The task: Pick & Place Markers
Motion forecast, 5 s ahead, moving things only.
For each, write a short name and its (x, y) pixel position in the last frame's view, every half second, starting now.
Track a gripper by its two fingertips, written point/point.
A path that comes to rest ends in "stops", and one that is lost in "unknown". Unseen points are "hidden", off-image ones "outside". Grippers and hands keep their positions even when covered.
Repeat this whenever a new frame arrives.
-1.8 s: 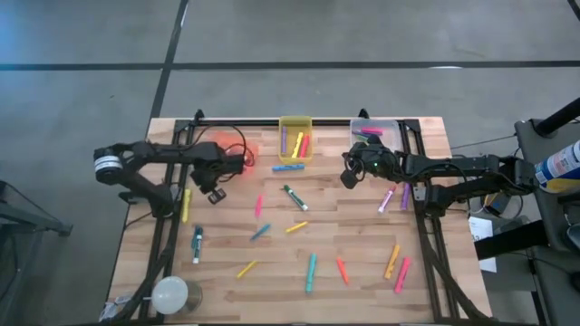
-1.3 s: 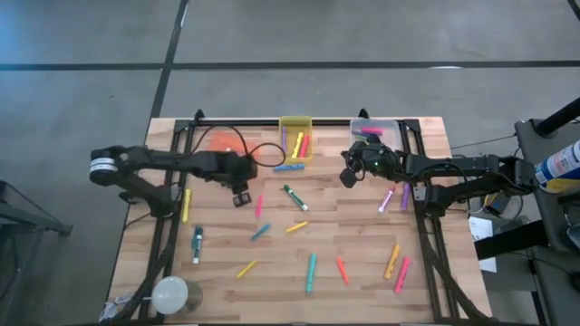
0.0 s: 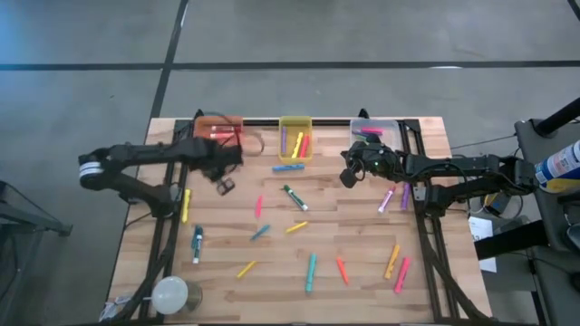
robot's left gripper: (215, 173)/(215, 173) (196, 195)/(196, 195) (190, 203)/(194, 208) (187, 203)/(191, 208) (186, 204)/(189, 209) (182, 193)/(182, 195) (189, 195)/(189, 197) (199, 194)/(200, 196) (195, 196)/(196, 198) (199, 201)/(201, 204) (188, 200)/(192, 203)

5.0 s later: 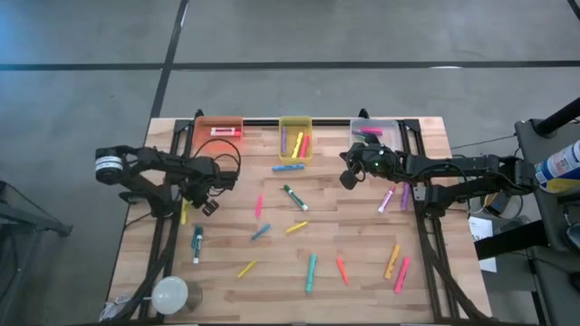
yellow highlighter: (185, 207) (188, 207) (185, 208) (220, 189) (256, 169) (278, 150) (295, 135) (292, 138) stops
robot's left gripper: (188, 200)/(192, 203) (188, 197)/(192, 201) (186, 200)/(190, 204) (207, 198)/(210, 202) (265, 171)/(266, 173) (288, 126)/(289, 127) (297, 129)/(299, 130) (283, 133)/(285, 135) (256, 160)/(256, 160) (253, 165)/(253, 165) (253, 166)/(253, 166)
robot's right gripper: (340, 155)/(340, 155) (340, 155)/(340, 155) (340, 155)/(340, 155) (340, 155)/(340, 155) (340, 155)/(340, 155) (339, 154)/(339, 153) (339, 154)/(339, 154) (336, 160)/(337, 159) (313, 190)/(313, 189) (299, 222)/(299, 215) (297, 224)/(297, 221)

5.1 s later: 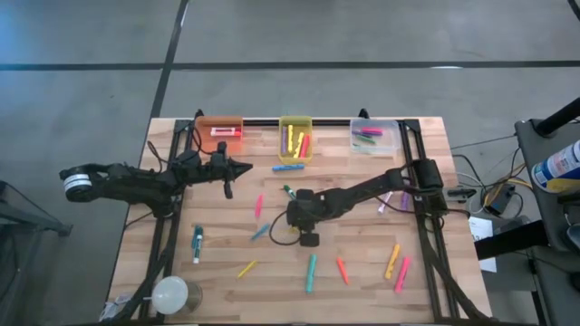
thin yellow marker: (300, 227) (300, 227) hidden (324, 148) hidden hidden hidden (363, 147) stops
robot's right gripper: (297, 223)/(297, 221) (301, 230)/(301, 223) (304, 232)/(304, 229) (335, 164)/(336, 163) (366, 143)/(367, 142) (371, 140)/(375, 137) (369, 153)/(369, 153) (391, 188)/(391, 187) (400, 200)/(403, 197) (407, 201)/(407, 201) (396, 197)/(398, 196)

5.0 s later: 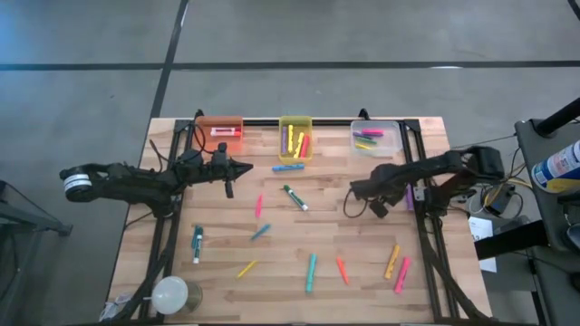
pink and white marker: hidden (387, 199) hidden (387, 199) hidden hidden (354, 194) (347, 197) (341, 199) (319, 196) (287, 189)
robot's left gripper: (253, 166)/(253, 166) (253, 167)/(253, 167) (253, 167)/(253, 167) (253, 167)/(253, 167) (253, 167)/(253, 167) (253, 165)/(253, 165) (254, 167)/(254, 170) (256, 175)/(256, 179) (256, 175)/(256, 179) (255, 172)/(255, 177) (250, 177)/(249, 182)
robot's right gripper: (396, 197)/(398, 196) (385, 202)/(392, 199) (384, 209)/(392, 205) (389, 237)/(398, 231) (378, 209)/(391, 206) (373, 204)/(380, 201) (342, 190)/(342, 189) (344, 199)/(347, 196) (342, 206)/(346, 202) (322, 200)/(323, 198) (286, 190)/(286, 187)

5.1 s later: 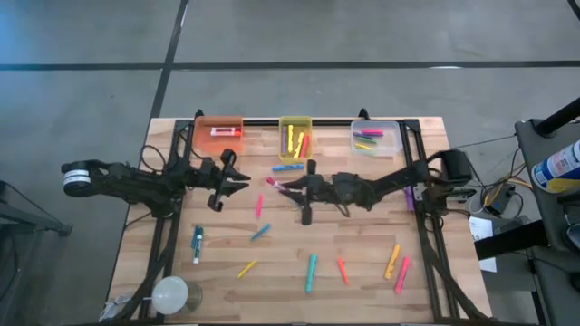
pink and white marker: (280, 187) (256, 188) (255, 188) (258, 187) (258, 178) (254, 145) hidden hidden hidden hidden hidden
robot's left gripper: (250, 178)/(249, 183) (251, 180)/(250, 184) (253, 185)/(251, 189) (263, 184)/(262, 189) (266, 181)/(265, 184) (252, 134)/(254, 137) (240, 130)/(242, 132) (236, 129)/(238, 132) (234, 129)/(238, 134) (233, 122)/(234, 124) (229, 126)/(231, 128)
robot's right gripper: (279, 190)/(279, 186) (253, 190)/(253, 186) (250, 190)/(250, 186) (253, 189)/(254, 186) (254, 193)/(255, 186) (271, 203)/(272, 197) (272, 206)/(273, 201) stops

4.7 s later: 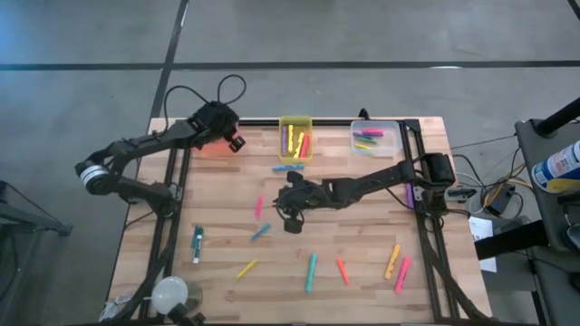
orange highlighter: (391, 262) (391, 262) (391, 262) (391, 262) (391, 262) hidden hidden hidden hidden (324, 165) (313, 131)
robot's left gripper: (232, 124)/(233, 126) (225, 126)/(229, 130) (238, 129)/(239, 130) (263, 151)/(263, 152) (265, 154)/(265, 154) (268, 156)/(268, 156) (268, 157)/(268, 157) (268, 157)/(268, 157) (268, 157)/(268, 157) (265, 158)/(265, 158) (263, 156)/(263, 156)
robot's right gripper: (273, 205)/(273, 203) (274, 205)/(275, 203) (276, 206)/(276, 204) (287, 197)/(287, 197) (307, 200)/(308, 200) (364, 232)/(364, 232) (391, 260)/(400, 258) (391, 264)/(399, 263) (384, 258)/(387, 257) (340, 198)/(343, 196) (313, 134)/(316, 133)

